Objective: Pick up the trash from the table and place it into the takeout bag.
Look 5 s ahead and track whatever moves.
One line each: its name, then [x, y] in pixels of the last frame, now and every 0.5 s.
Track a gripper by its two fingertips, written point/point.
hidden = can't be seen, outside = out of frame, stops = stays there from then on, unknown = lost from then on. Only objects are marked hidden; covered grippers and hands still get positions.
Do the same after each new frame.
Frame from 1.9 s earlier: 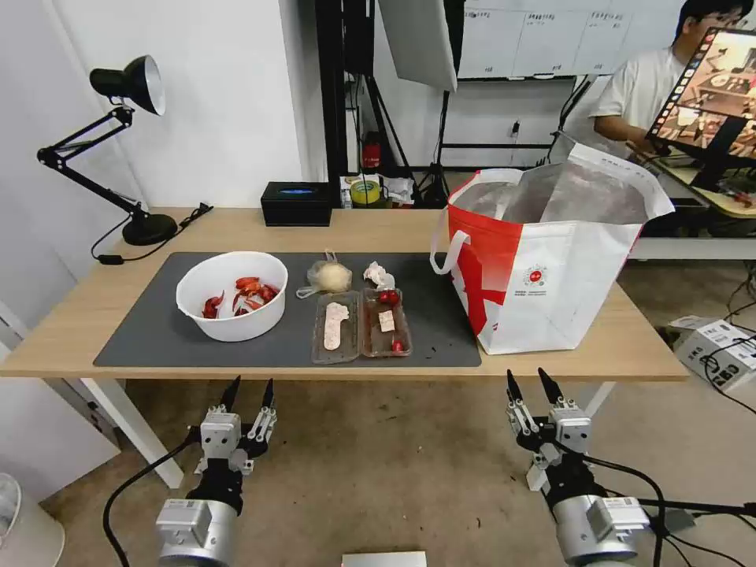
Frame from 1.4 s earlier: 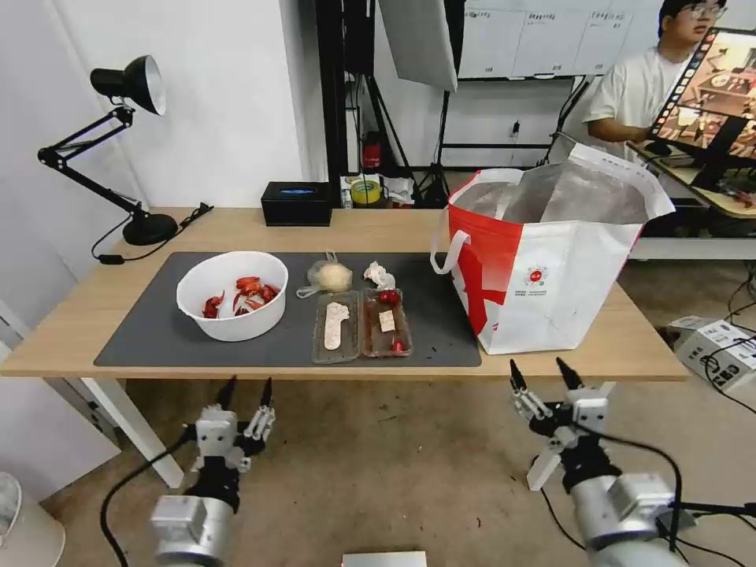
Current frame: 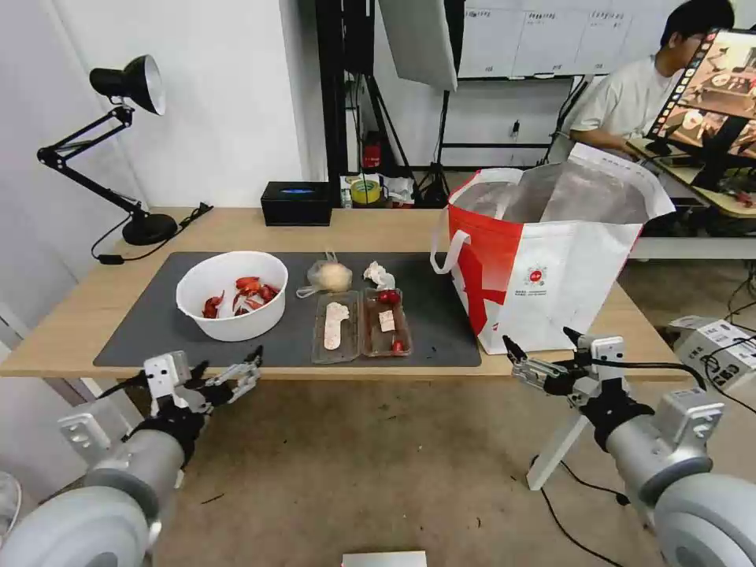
clear plastic clamshell container: [361, 326] [361, 326] [361, 326] [361, 326] [361, 326] [361, 326] [363, 324] [364, 321] [371, 321] [378, 320] [385, 319]
robot's left gripper: [207, 364]/[261, 347] [255, 380]/[283, 340] [308, 380]/[328, 337] [336, 376]/[360, 339] [342, 367]/[365, 331] [344, 368]/[367, 333] [343, 363]/[364, 326] [332, 340]/[349, 302] [334, 324]/[350, 286] [371, 322]/[392, 286] [350, 287]/[389, 276]
robot's right gripper: [568, 332]/[506, 340] [561, 331]/[501, 339] [554, 337]/[495, 346] [558, 342]/[498, 350] [563, 345]/[503, 351] [566, 348]/[506, 352] [566, 353]/[507, 356] [566, 355]/[506, 358] [568, 356]/[508, 359] [577, 356]/[515, 357] [583, 353]/[520, 353]

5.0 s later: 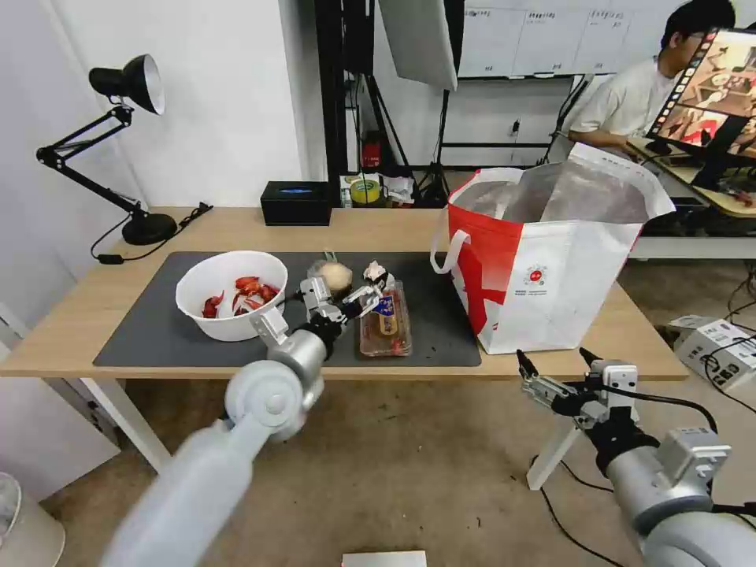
clear plastic clamshell container: [385, 319] [385, 319] [385, 319] [385, 319] [385, 319] [385, 319] [386, 320] [385, 320] [377, 321] [373, 314] [392, 263]
robot's left gripper: [350, 287]/[389, 276] [382, 303]/[401, 324] [399, 329]/[400, 329] [398, 327]/[398, 328] [393, 331]/[393, 331] [392, 333]/[392, 333] [389, 333]/[389, 333] [389, 332]/[389, 332] [387, 331]/[387, 331] [380, 337]/[380, 337] [326, 335]/[326, 335]
robot's right gripper: [583, 353]/[520, 353] [572, 339]/[513, 336] [549, 336]/[502, 321] [514, 322]/[481, 299] [458, 311]/[425, 290] [423, 302]/[387, 284] [413, 318]/[377, 301] [402, 322]/[366, 303] [384, 321]/[367, 312] [381, 316]/[381, 316] [381, 295]/[381, 295]

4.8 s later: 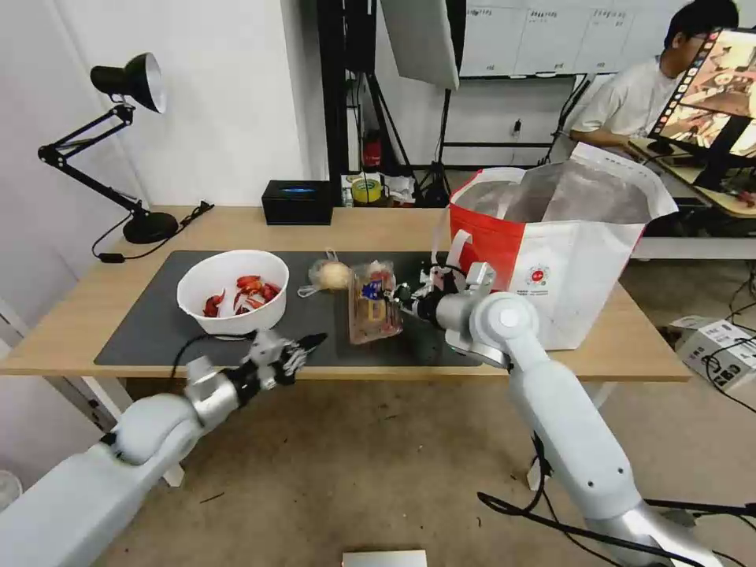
clear plastic clamshell container: [374, 302] [418, 203] [484, 194] [549, 185] [574, 198] hidden hidden hidden hidden hidden hidden
robot's left gripper: [353, 331]/[353, 331] [297, 337]/[308, 347] [278, 338]/[310, 362] [275, 336]/[313, 363] [275, 339]/[312, 365] [275, 336]/[313, 363] [264, 327]/[303, 355] [225, 335]/[266, 362] [196, 360]/[239, 383] [180, 376]/[224, 396] [186, 376]/[228, 396]
robot's right gripper: [381, 306]/[381, 306] [401, 233]/[401, 233] [626, 129]/[626, 129] [600, 164]/[600, 164] [581, 202]/[578, 198] [590, 208]/[571, 184] [601, 160]/[557, 137] [548, 212]/[491, 231] [530, 325]/[478, 336] [511, 385]/[462, 393] [508, 384]/[459, 390]

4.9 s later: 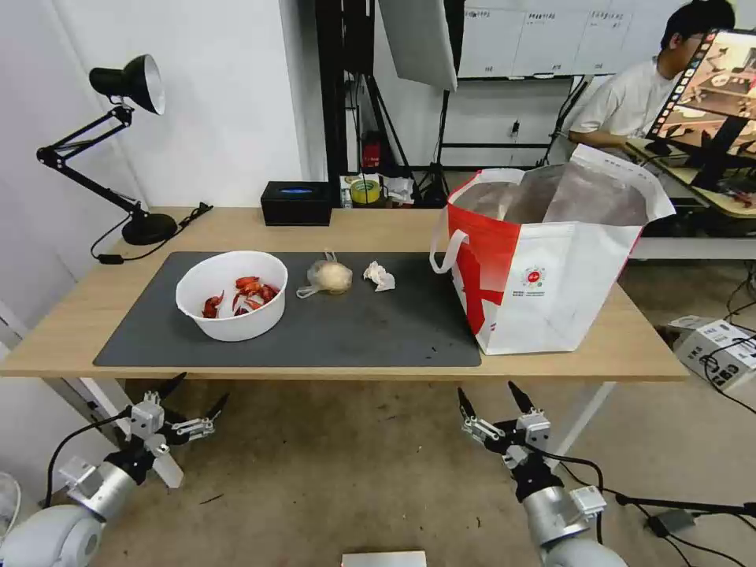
crumpled white tissue: [379, 276] [379, 276] [379, 276] [379, 276] [379, 276] [379, 276] [380, 276] [382, 275] [389, 272] [442, 219] [495, 166]
robot's right gripper: [510, 385]/[461, 392] [480, 357]/[432, 367] [422, 290]/[373, 302] [405, 259]/[357, 265] [415, 257]/[371, 259] [413, 265]/[372, 265] [407, 276]/[368, 277] [394, 277]/[377, 277] [391, 274]/[391, 274] [386, 244]/[386, 244] [463, 132]/[463, 132]

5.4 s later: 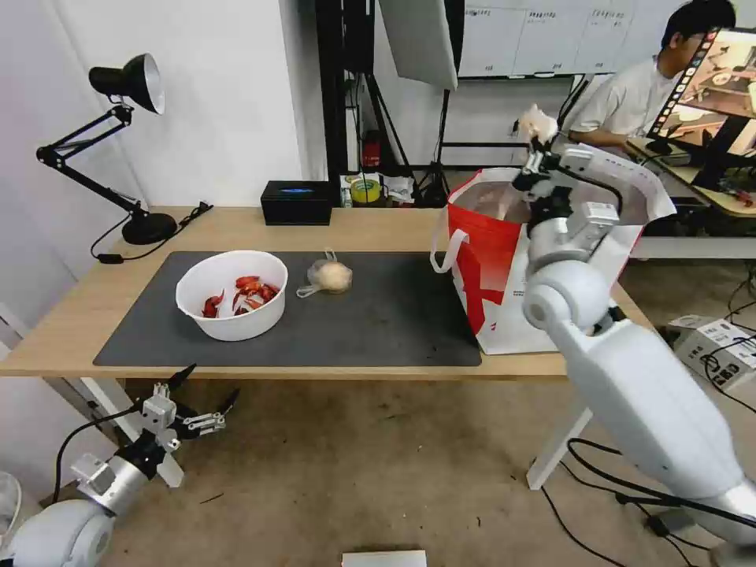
crumpled white tissue: [537, 124] [559, 158] [562, 165] hidden hidden hidden hidden hidden hidden hidden hidden
robot's left gripper: [195, 367]/[239, 390] [199, 366]/[243, 388] [200, 363]/[244, 386] [197, 361]/[241, 384] [189, 354]/[234, 377] [186, 357]/[231, 379] [182, 366]/[228, 386] [181, 371]/[226, 391] [182, 371]/[227, 391] [181, 370]/[226, 390] [171, 371]/[217, 390]
robot's right gripper: [536, 131]/[536, 131] [565, 163]/[559, 163] [581, 168]/[540, 167] [587, 168]/[526, 166] [539, 173]/[479, 177] [494, 275]/[440, 291] [499, 373]/[447, 384] [497, 387]/[445, 396] [496, 386]/[445, 396] [477, 338]/[427, 351] [423, 276]/[376, 288]

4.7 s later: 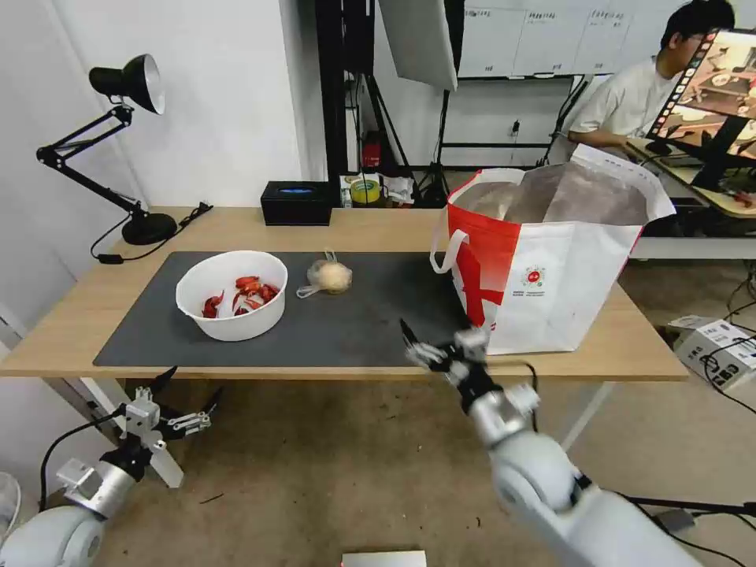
bun in a clear plastic bag: [330, 276] [330, 276] [330, 276] [330, 276] [330, 276] [331, 275] [335, 271] [363, 252] [443, 181] [515, 143] [545, 154]
robot's left gripper: [177, 369]/[223, 388] [171, 371]/[217, 390] [165, 375]/[211, 393] [160, 375]/[208, 393] [158, 374]/[206, 391] [158, 373]/[205, 390] [157, 373]/[204, 390] [160, 373]/[207, 391] [157, 371]/[205, 389] [173, 371]/[220, 391] [180, 368]/[227, 388]
robot's right gripper: [457, 317]/[408, 331] [409, 248]/[364, 259] [371, 239]/[329, 246] [357, 257]/[318, 270] [354, 263]/[315, 276] [359, 269]/[322, 280] [350, 273]/[333, 278] [356, 254]/[354, 254] [403, 166]/[399, 166] [535, 147]/[532, 147] [560, 161]/[545, 162]

